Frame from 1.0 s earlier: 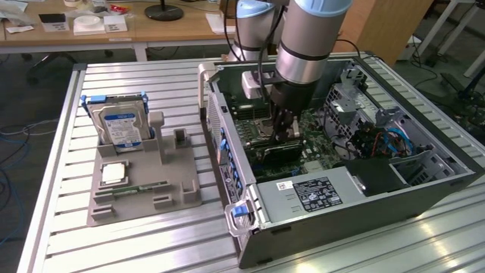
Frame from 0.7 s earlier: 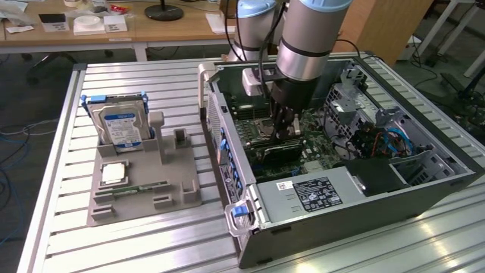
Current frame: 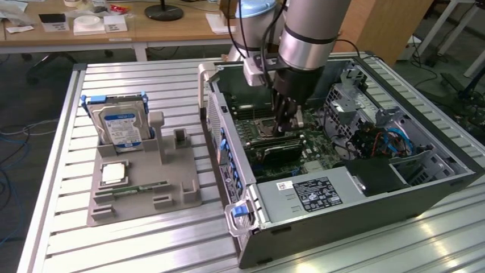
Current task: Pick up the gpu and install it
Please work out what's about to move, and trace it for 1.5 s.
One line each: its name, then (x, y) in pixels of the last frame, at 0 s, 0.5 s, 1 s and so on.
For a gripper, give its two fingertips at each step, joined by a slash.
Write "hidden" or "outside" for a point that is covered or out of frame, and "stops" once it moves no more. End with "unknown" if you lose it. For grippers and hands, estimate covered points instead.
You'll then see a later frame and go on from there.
gripper: (277, 135)/(277, 135) (279, 129)/(279, 129) (281, 123)/(281, 123) (281, 121)/(282, 121)

